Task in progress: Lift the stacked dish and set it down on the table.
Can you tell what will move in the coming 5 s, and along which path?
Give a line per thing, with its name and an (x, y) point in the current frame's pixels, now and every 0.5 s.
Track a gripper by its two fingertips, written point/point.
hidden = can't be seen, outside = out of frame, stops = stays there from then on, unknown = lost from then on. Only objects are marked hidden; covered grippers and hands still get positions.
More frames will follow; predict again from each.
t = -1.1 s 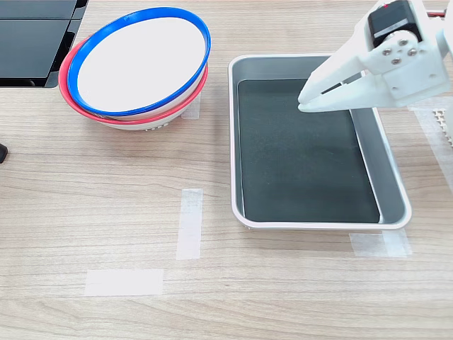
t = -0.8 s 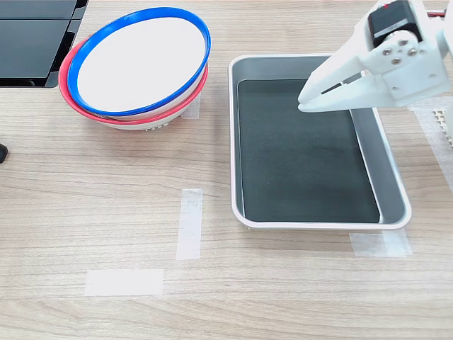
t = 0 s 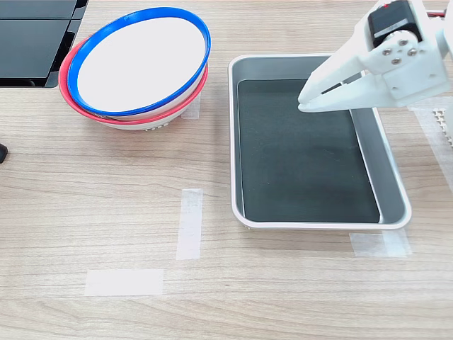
white bowl with blue rim: (139, 64) (139, 64) (139, 64) (139, 64) (138, 64) (125, 56) (84, 89) (83, 184) (105, 220) (107, 220) (109, 220)
white robot gripper: (299, 101)/(299, 108) (298, 98)/(299, 106) (293, 84)/(302, 95) (217, 38)/(247, 58) (184, 44)/(212, 64) (191, 45)/(200, 61) (170, 68)/(181, 83) (174, 147)/(188, 157) (197, 154)/(210, 160) (221, 91)/(229, 98) (246, 47)/(249, 55)

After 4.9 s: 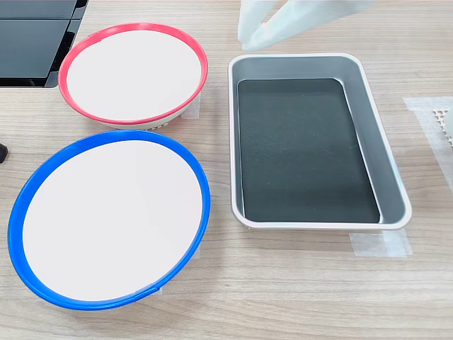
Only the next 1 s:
white robot gripper: (241, 41)/(243, 49) (270, 71)/(271, 79) (299, 101)/(299, 108)

